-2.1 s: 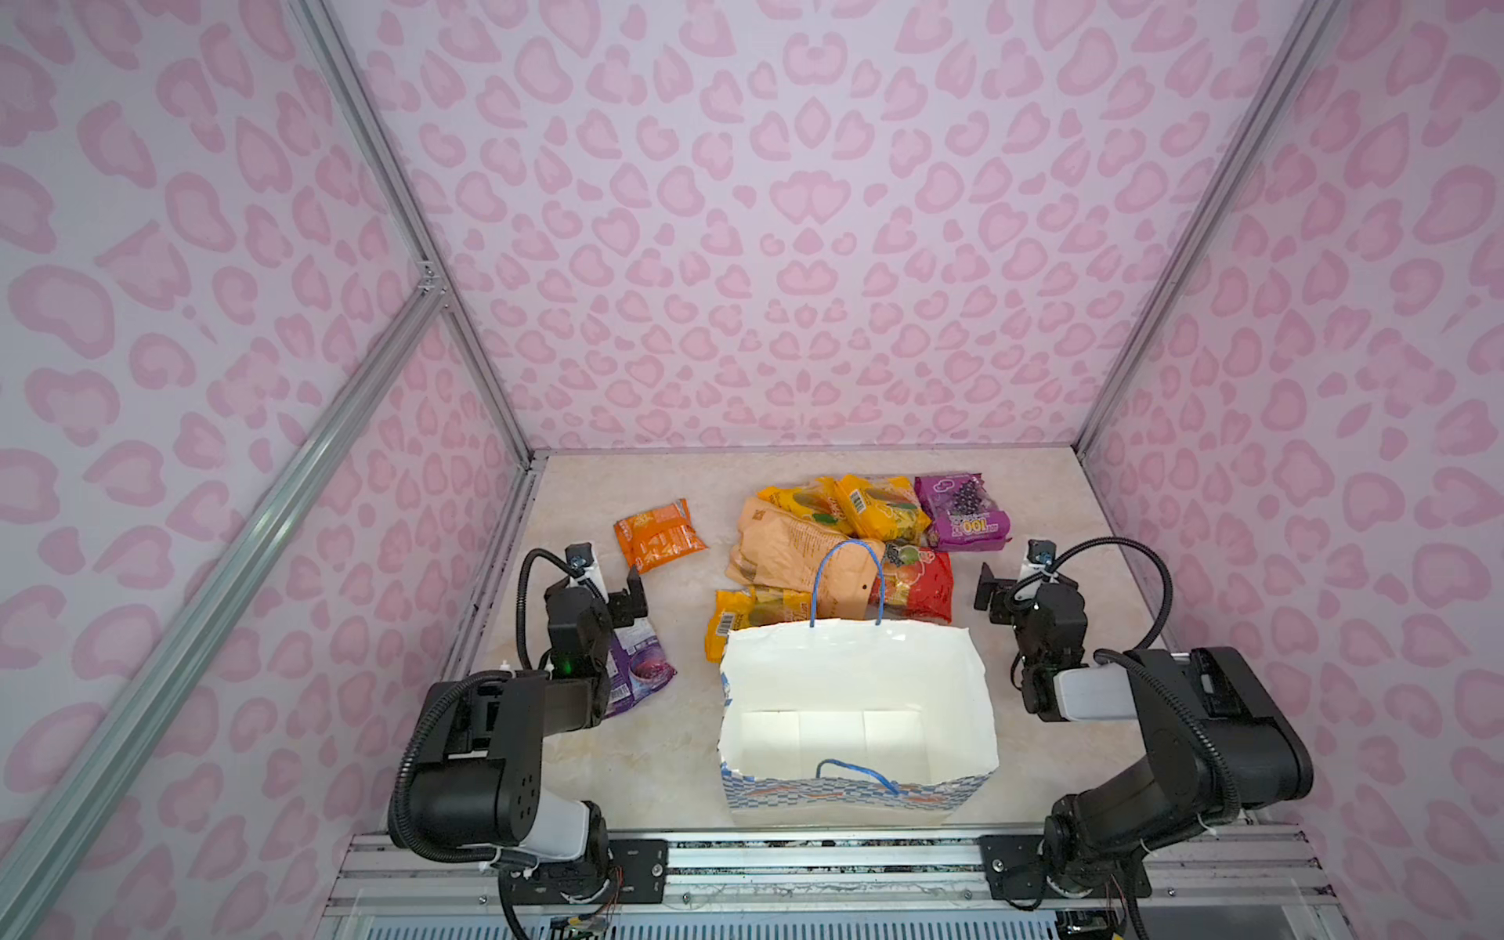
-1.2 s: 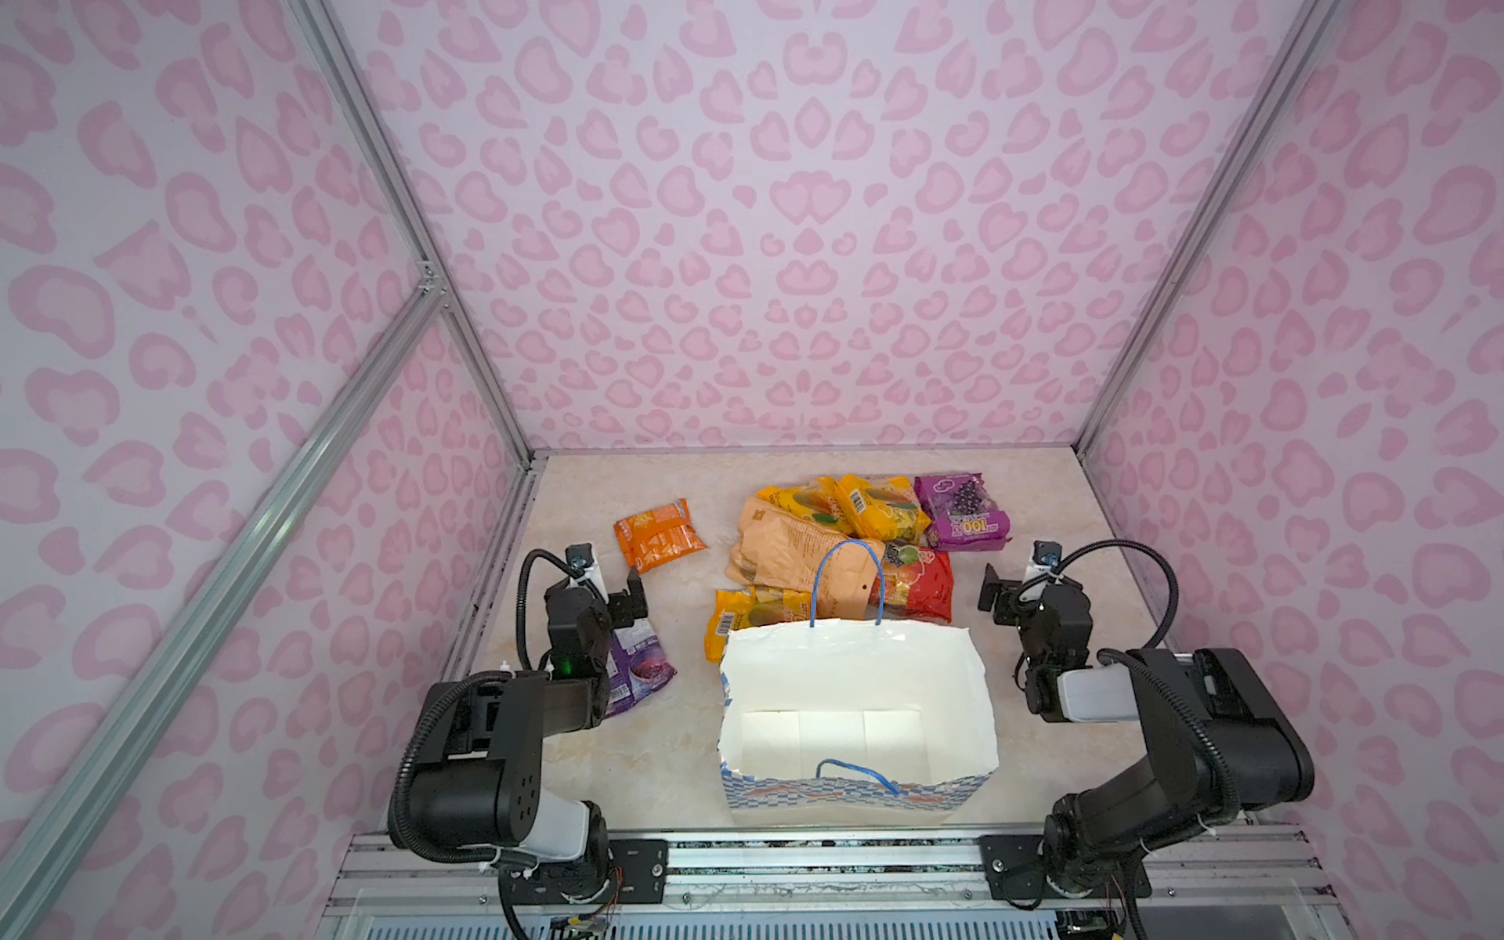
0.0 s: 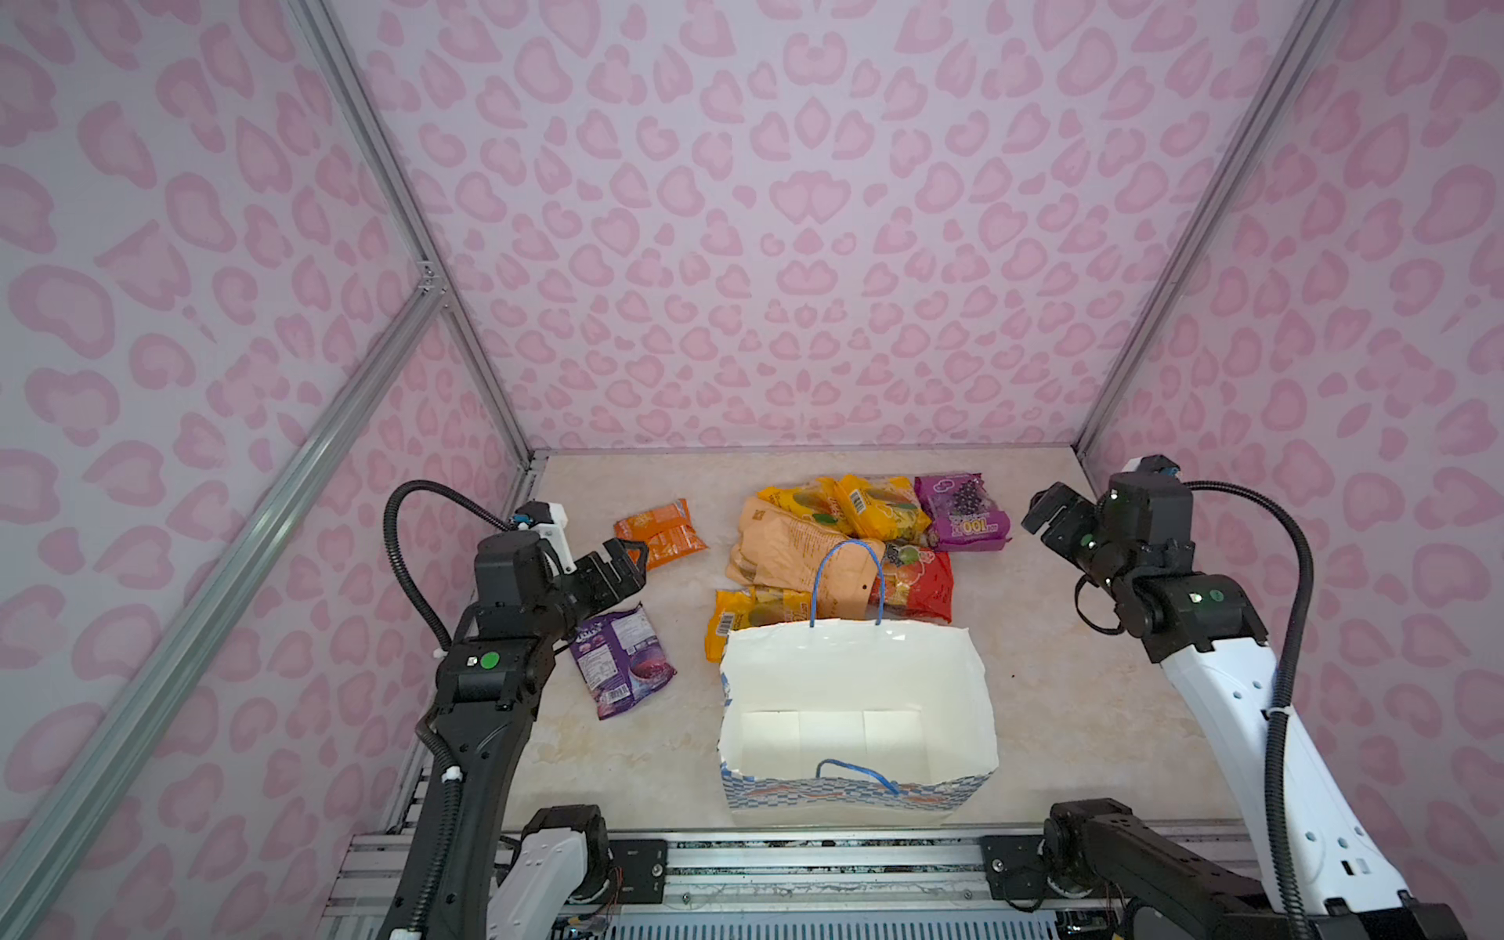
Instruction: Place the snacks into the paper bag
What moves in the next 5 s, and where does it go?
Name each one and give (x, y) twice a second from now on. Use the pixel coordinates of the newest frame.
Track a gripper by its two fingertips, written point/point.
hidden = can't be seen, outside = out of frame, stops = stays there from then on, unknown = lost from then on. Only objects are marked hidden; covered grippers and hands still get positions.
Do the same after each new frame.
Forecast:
white and blue checkered paper bag: (858, 714) (861, 715) (867, 716) (902, 674) (955, 604) (982, 600) (978, 618) (974, 628) stops
robot's left gripper: (595, 572)/(644, 546) (615, 607)/(667, 590) (605, 607)/(660, 591) (599, 606)/(654, 590) (600, 606)/(656, 592) (600, 607)/(658, 593) stops
robot's right gripper: (1038, 497)/(1095, 537) (972, 598)/(1044, 607) (966, 681)/(992, 683) (1002, 556)/(1004, 557) (1083, 482)/(1084, 484) (1062, 515)/(1064, 517) (1069, 555)/(1072, 557) (1069, 493)/(1130, 537) (1122, 450)/(1181, 514) (1104, 563)/(1153, 640) (1075, 652)/(1090, 674)

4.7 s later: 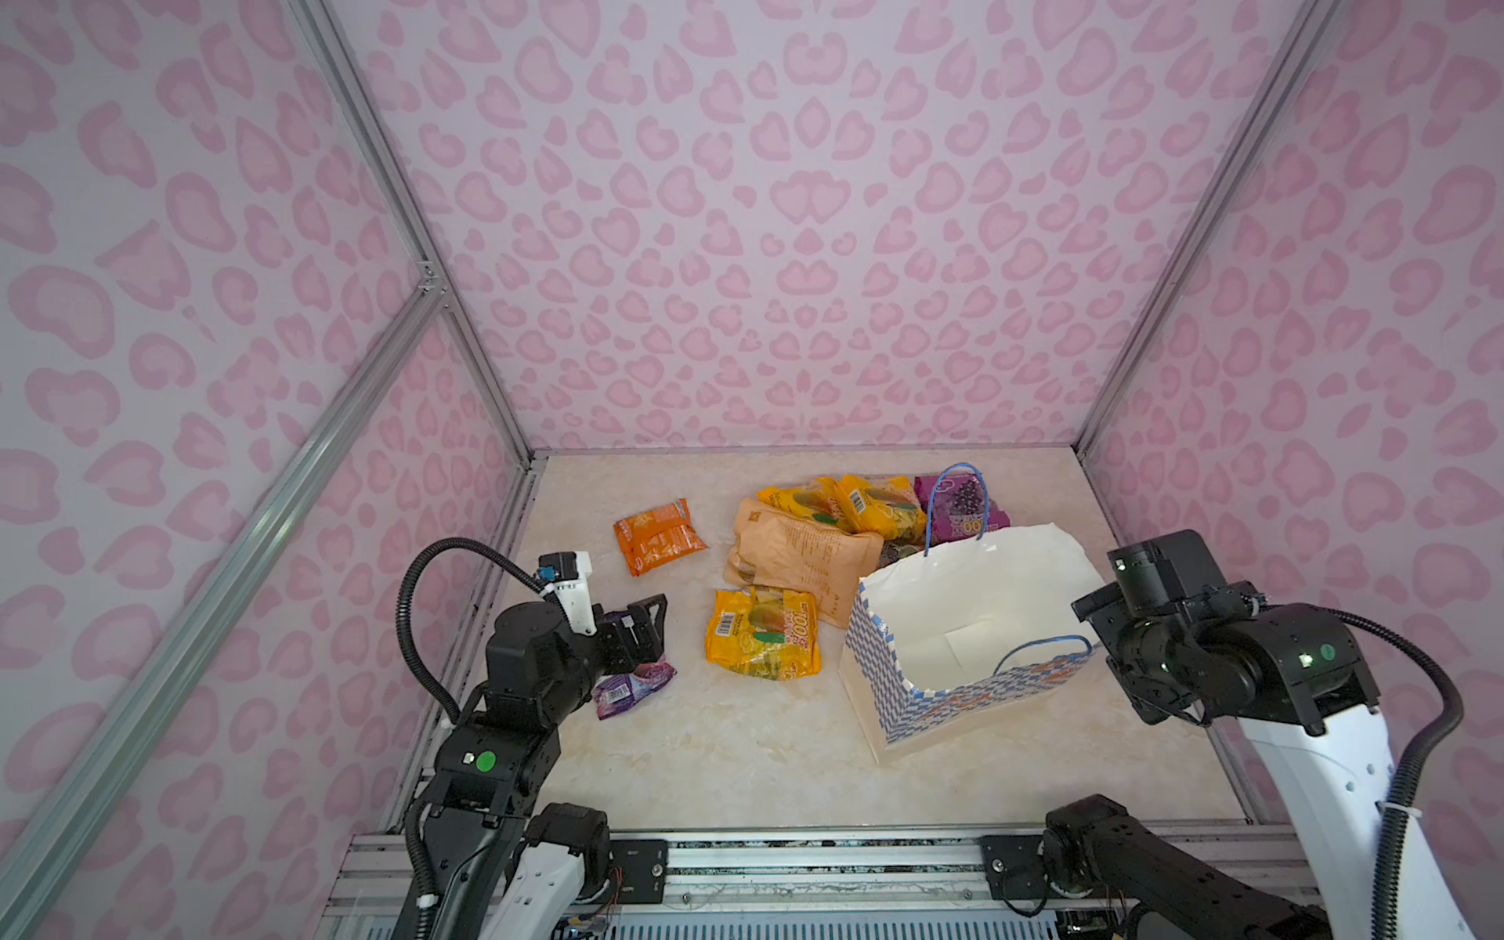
white and blue checkered paper bag: (978, 634) (989, 629) (1002, 624) (1010, 621) (1013, 620) (1013, 620) (1013, 623) (1014, 624) (1014, 626) (1007, 631) (1000, 640)
robot's left gripper: (605, 607)/(664, 599) (605, 607)/(665, 599) (605, 607)/(665, 599) (604, 608)/(664, 600) (603, 608)/(664, 601) (606, 609)/(666, 603) (615, 611)/(674, 604) (677, 579)/(731, 577) (758, 499)/(793, 539) (796, 514)/(811, 558) (798, 496)/(814, 541)
robot's right gripper: (1089, 608)/(1133, 676) (1091, 637)/(1094, 641) (1097, 574)/(1113, 584) (1129, 496)/(1198, 547) (1116, 546)/(1180, 605) (1058, 637)/(1115, 683) (1085, 636)/(1107, 654) (1094, 633)/(1096, 635) (1065, 629)/(1068, 630) (1043, 634)/(1046, 635) (1023, 638)/(1025, 638)

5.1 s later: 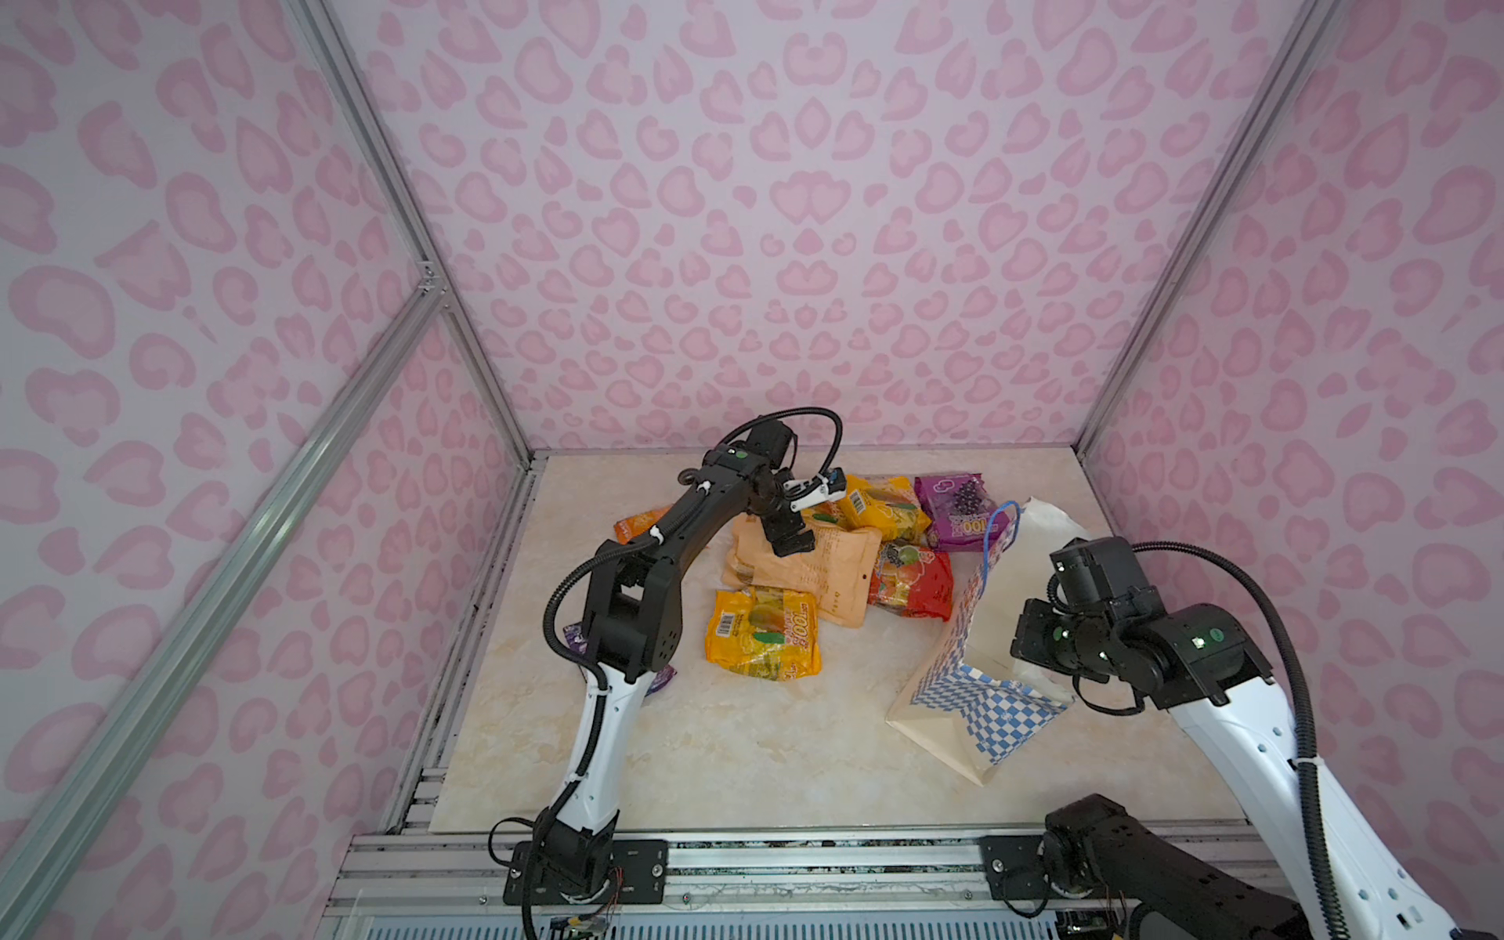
white and blue checkered paper bag: (999, 642) (996, 630) (999, 614) stops
large tan snack pouch: (801, 564) (801, 564) (804, 540) (790, 504) (791, 467) (858, 431) (964, 418) (1050, 454) (1014, 504) (991, 544) (989, 577)
robot's left gripper: (797, 502)/(812, 546) (795, 529)/(803, 553) (800, 530)/(800, 530) (789, 503)/(789, 503) (750, 449)/(751, 449) (769, 426)/(770, 426) (937, 416)/(938, 416) (1026, 460)/(1027, 460) (990, 507)/(991, 507) (970, 541)/(971, 541) (971, 567)/(972, 567)
robot's right gripper: (1021, 637)/(1023, 638) (1034, 624)/(1036, 624) (1034, 608)/(1037, 608) (1031, 610)/(1033, 610) (1023, 608)/(1025, 608) (1023, 611)/(1025, 611) (1040, 616)/(1042, 616) (1040, 617)/(1042, 618) (1045, 617)/(1048, 618) stops

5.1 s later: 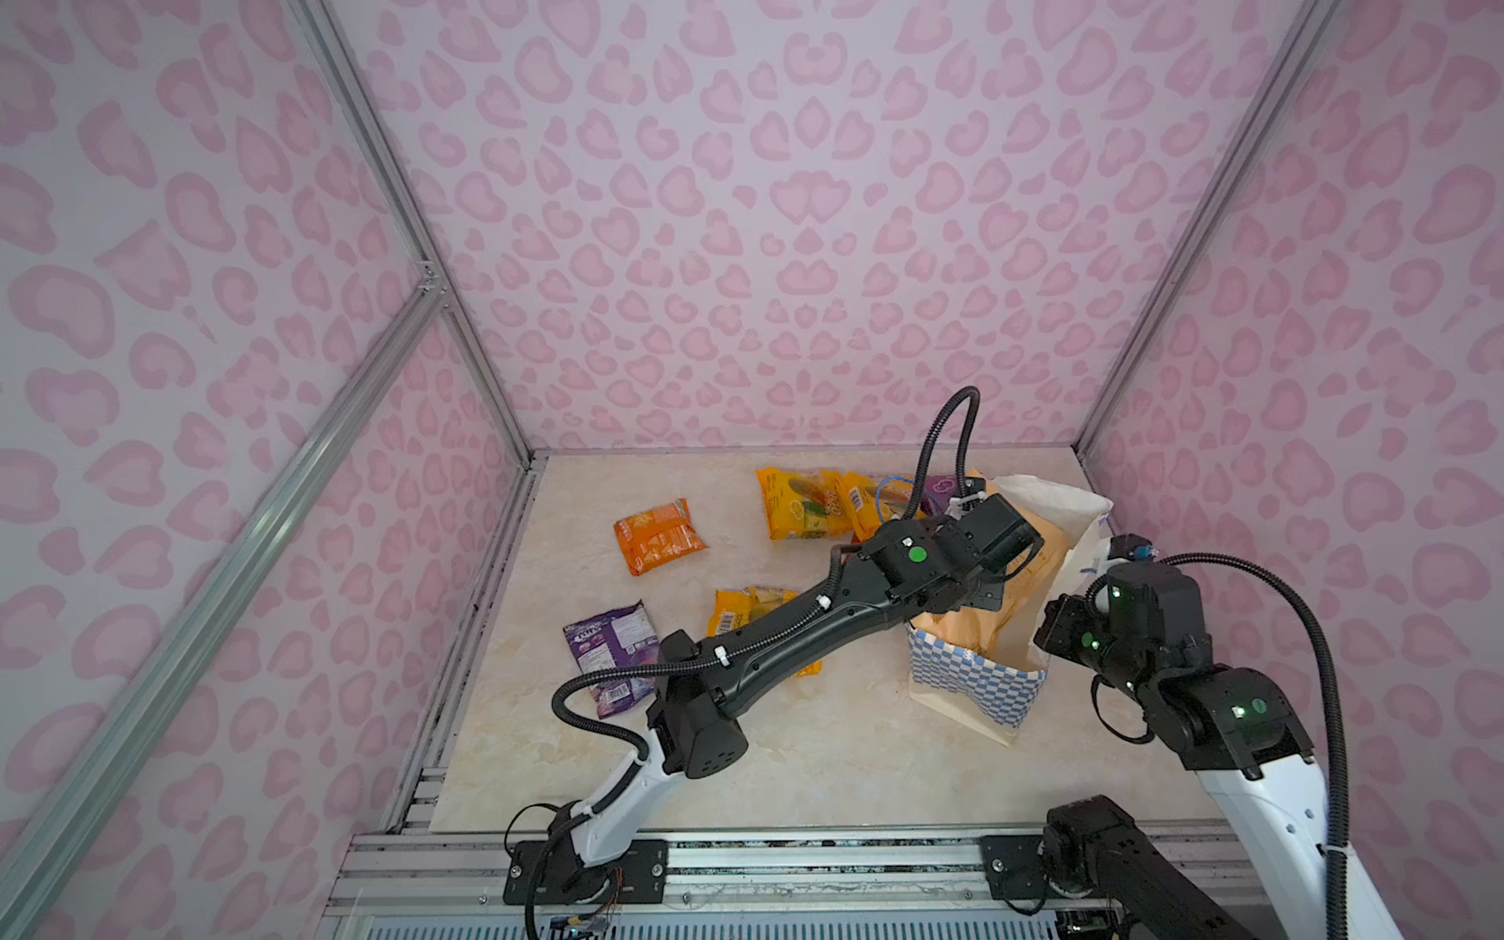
white and blue checkered paper bag: (1008, 609) (1011, 604) (1014, 602) (1019, 604) (1018, 604) (1018, 611) (1013, 611) (1006, 618) (1001, 638) (997, 645) (985, 607)
large tan snack pouch: (989, 583) (999, 602) (1007, 602) (1011, 602) (1011, 604) (1015, 609) (1011, 616) (1001, 623) (996, 640) (992, 641) (995, 615)
robot's left gripper: (971, 572)/(972, 572) (988, 574)/(1026, 581) (989, 546)/(1058, 570) (851, 539)/(919, 587) (673, 562)/(742, 570) (616, 674)/(672, 639) (584, 710)/(631, 663) (593, 703)/(639, 660) (605, 692)/(637, 662) (616, 672)/(631, 658) (607, 648)/(615, 642)
robot's right gripper: (1048, 607)/(1050, 608) (1043, 607)/(1045, 608) (1049, 608)/(1067, 615) (1069, 591)/(1149, 627) (1099, 606)/(1106, 609) (1085, 607)/(1087, 608) (1066, 621)/(1068, 622) (1043, 627)/(1045, 628) (1024, 644)/(1026, 644) (1034, 626)/(1036, 627) (1049, 598)/(1051, 599)

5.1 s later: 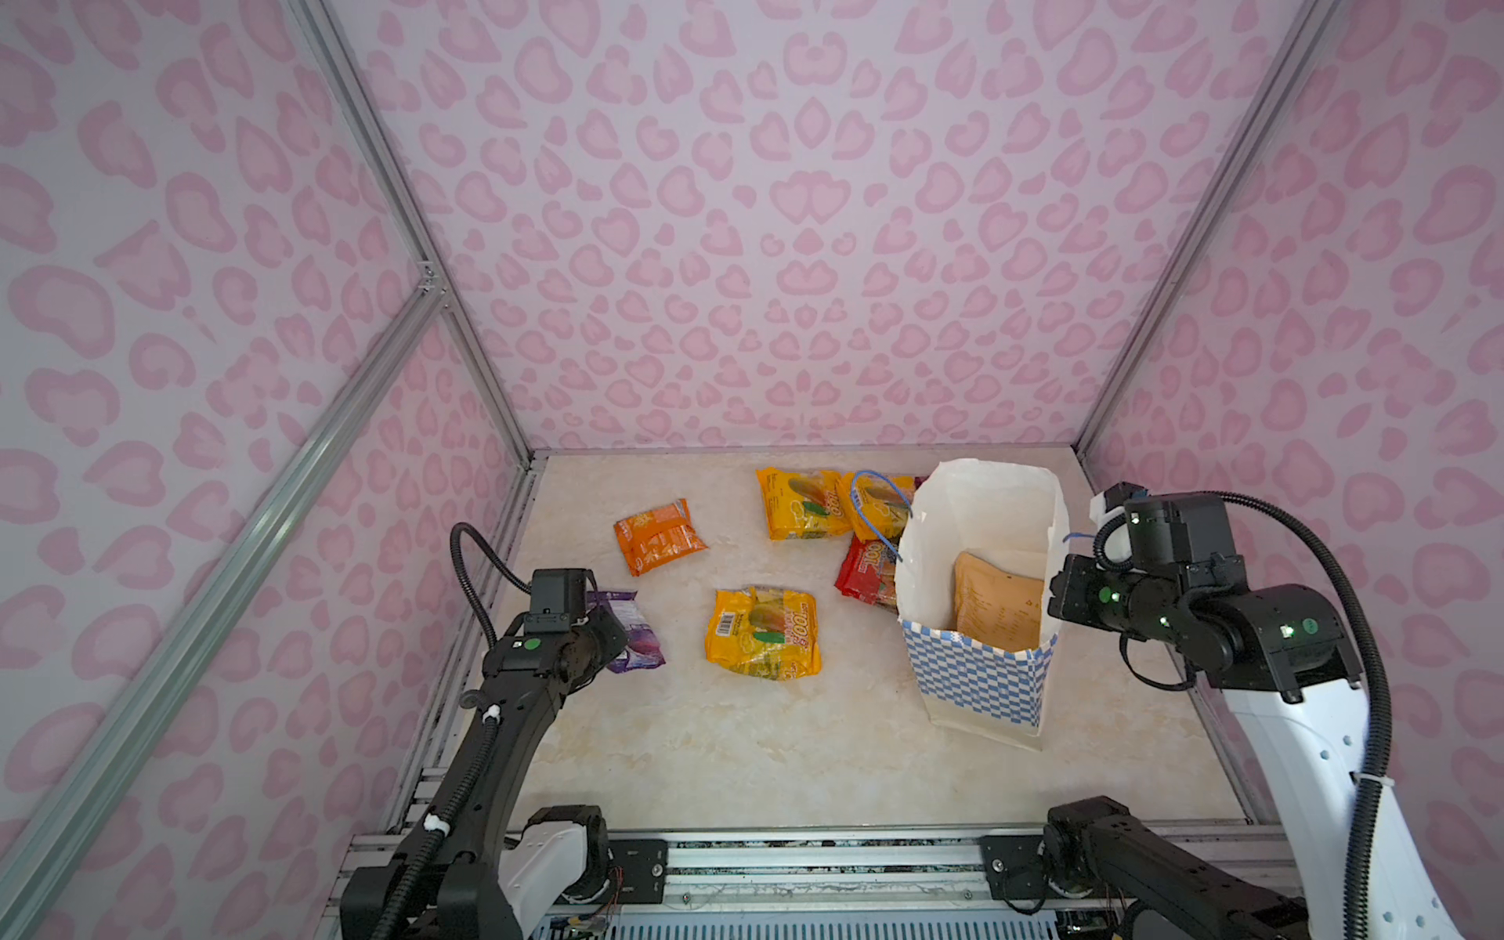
white and blue checkered paper bag: (982, 597) (953, 556) (896, 583) (904, 601) stops
large tan snack pouch: (996, 609) (951, 577) (869, 606) (879, 625) stops
purple and white snack packet: (611, 632) (606, 624) (603, 598) (659, 504) (841, 447) (894, 516) (882, 600) (887, 657) stops
robot's left gripper: (606, 643)/(613, 637) (599, 637)/(606, 631) (599, 622)/(605, 618) (618, 513)/(622, 510) (868, 453)/(872, 453) (883, 534)/(888, 534) (888, 575)/(895, 576) (891, 579)/(920, 581) (870, 537)/(951, 547) (784, 502)/(861, 515) (652, 482)/(725, 468)
robot's right gripper: (1052, 584)/(1054, 585) (1024, 528)/(1026, 528) (955, 568)/(956, 568) (949, 584)/(951, 584) (949, 575)/(951, 575) (956, 572)/(958, 572) (956, 572)/(958, 572) (954, 574)/(955, 574) (959, 575)/(961, 575) stops

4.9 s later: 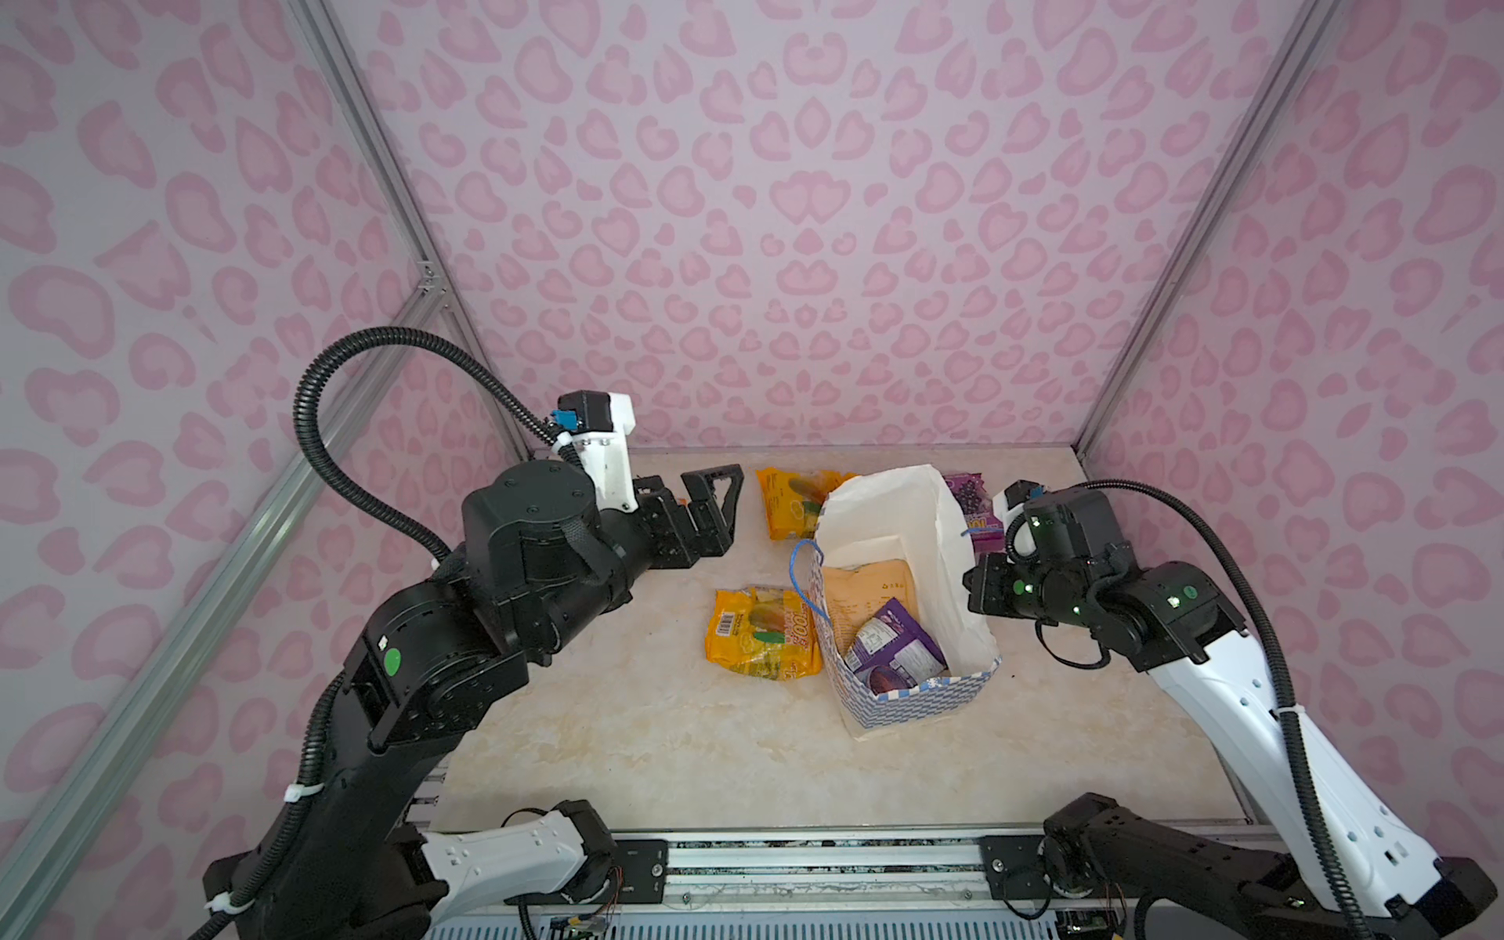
small orange snack packet: hidden (658, 536) (658, 536) (658, 536) (658, 536) (655, 529) (639, 508) (623, 503) (606, 510) (639, 479) (813, 459)
robot's left gripper: (668, 481)/(743, 473) (626, 509)/(682, 478) (601, 551)/(647, 517) (613, 548)/(656, 521) (624, 557)/(668, 532) (639, 552)/(661, 538) (631, 520)/(641, 513) (607, 521)/(618, 513) (592, 536)/(605, 528) (621, 509)/(633, 503) (777, 469)/(792, 466)

